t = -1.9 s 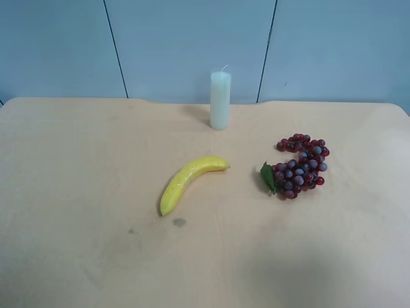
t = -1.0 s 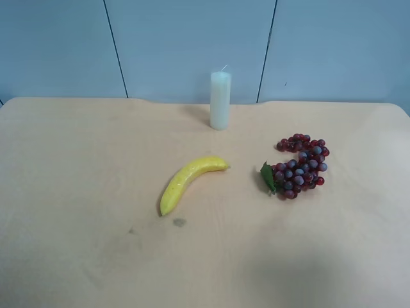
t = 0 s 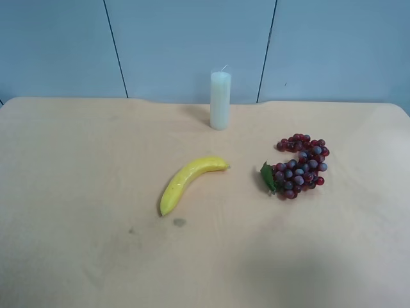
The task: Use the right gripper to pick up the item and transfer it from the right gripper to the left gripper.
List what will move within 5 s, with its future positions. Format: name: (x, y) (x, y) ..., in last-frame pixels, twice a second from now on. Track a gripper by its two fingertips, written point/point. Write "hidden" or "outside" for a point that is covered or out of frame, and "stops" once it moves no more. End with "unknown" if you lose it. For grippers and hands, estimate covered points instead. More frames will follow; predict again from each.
bunch of purple grapes: (300, 167) (300, 167) (300, 167) (300, 167) (300, 167) (300, 167) (300, 167) (301, 167) (300, 166) (302, 162) (303, 156)
right gripper: outside (388, 97)/(409, 106) (351, 104)/(391, 110) (315, 118)/(367, 123) (305, 137)/(351, 142) (297, 151)/(339, 156) (293, 156)/(335, 159) (302, 153)/(327, 156) (309, 151)/(321, 152) (310, 142)/(318, 143) (309, 133)/(317, 134)

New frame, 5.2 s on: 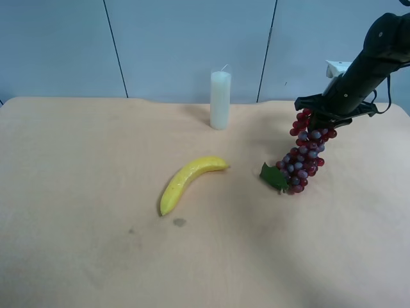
bunch of purple grapes: (303, 153) (288, 128) (258, 128) (240, 123) (226, 118) (218, 117) (213, 117) (209, 117) (209, 117) (205, 108) (202, 103)
left gripper: outside outside outside outside outside outside outside outside (93, 142)/(91, 138) (130, 130)/(128, 126) (142, 120)/(139, 115)
right gripper: (309, 130)/(316, 131) (287, 104)/(293, 107) (249, 102)/(253, 106) (223, 96)/(226, 101) (205, 86)/(208, 93) (196, 83)/(199, 90) (191, 82)/(195, 89) (188, 81)/(192, 89) (188, 81)/(191, 88) (186, 73)/(189, 80) (184, 66)/(187, 74)

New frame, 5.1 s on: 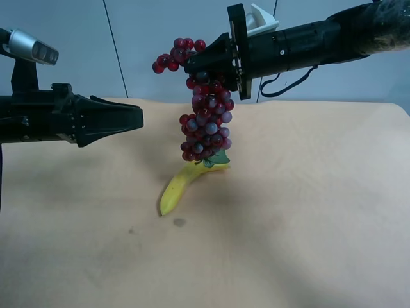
bunch of purple grapes: (202, 102) (188, 95) (189, 90) (191, 90) (191, 89) (189, 86) (191, 87) (193, 88) (194, 93) (196, 102) (198, 109)
left gripper: (143, 119)/(140, 113) (151, 110)/(147, 106) (170, 111)/(165, 104) (194, 117)/(185, 104) (208, 117)/(196, 104) (214, 108)/(202, 101) (213, 107)/(204, 101) stops
right gripper: (184, 65)/(187, 73) (170, 54)/(173, 62) (168, 48)/(170, 55) (167, 46)/(170, 53) (167, 44)/(170, 52) (167, 42)/(169, 50) (167, 42)/(169, 50) (167, 40)/(169, 48) (165, 31)/(172, 56) (170, 32)/(185, 66) (181, 51)/(205, 71)

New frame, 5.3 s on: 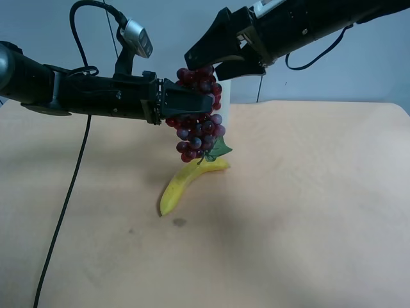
bunch of purple grapes: (199, 114) (199, 115) (199, 115) (199, 115) (199, 115) (199, 115) (199, 115) (199, 117) (199, 117) (187, 116) (135, 117)
left gripper: (211, 104)/(206, 100) (211, 104)/(206, 100) (212, 103)/(207, 99) (212, 103)/(207, 99) (212, 103)/(207, 99) (212, 103)/(207, 99) (212, 103)/(207, 99) (212, 104)/(206, 100) (212, 103)/(207, 99) (203, 104)/(198, 100) (158, 115)/(153, 110)
right gripper: (188, 63)/(217, 74) (239, 60)/(255, 56) (313, 71)/(322, 67) (360, 108)/(370, 106) outside outside outside outside outside outside outside

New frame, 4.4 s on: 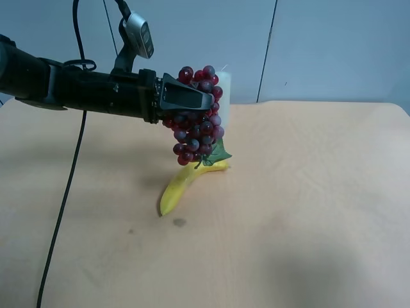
bunch of purple grapes: (197, 116) (147, 116) (85, 127) (98, 146) (111, 157) (116, 154) stops
left gripper: (211, 102)/(206, 98) (170, 112)/(166, 107) (106, 127)/(97, 123) (116, 146)/(104, 140) (126, 158)/(100, 147) (121, 146)/(78, 131) (88, 122)/(51, 107) outside outside outside outside

